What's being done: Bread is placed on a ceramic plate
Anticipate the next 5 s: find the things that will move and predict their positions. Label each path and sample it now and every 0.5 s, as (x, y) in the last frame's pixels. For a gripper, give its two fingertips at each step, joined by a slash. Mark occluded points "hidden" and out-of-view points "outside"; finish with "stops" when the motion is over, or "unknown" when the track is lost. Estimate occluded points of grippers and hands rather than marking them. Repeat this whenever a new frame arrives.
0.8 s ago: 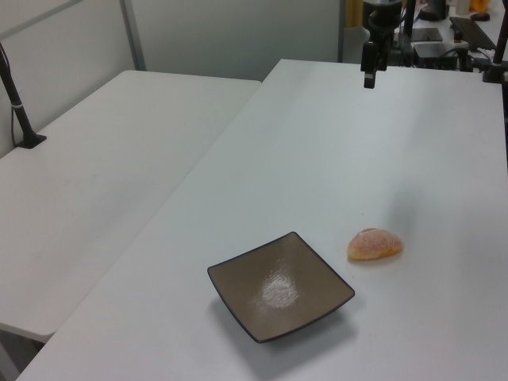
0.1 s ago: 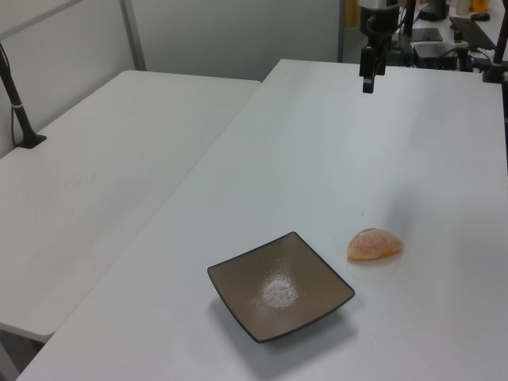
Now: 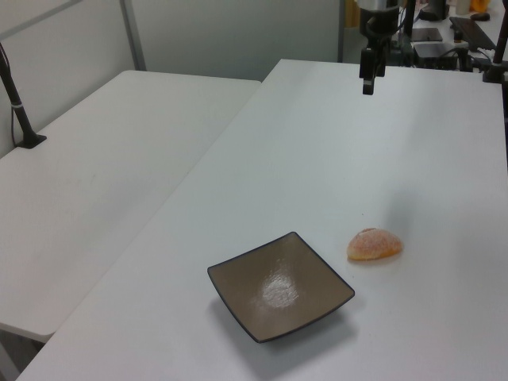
bread roll: (375, 245) (375, 245) (375, 245) (375, 245) (374, 245) (363, 222) (334, 209) (304, 239) (288, 280) (284, 293) (285, 289)
gripper: (379, 78)/(368, 94) (372, 116)/(367, 136) (371, 177)/(376, 201) (364, 216)/(372, 242) (366, 237)/(371, 253) (359, 225)/(361, 236) (335, 188)/(335, 198) (296, 235)/(294, 247) (288, 241)/(279, 270) (296, 214)/(287, 242) (359, 146)/(356, 175)

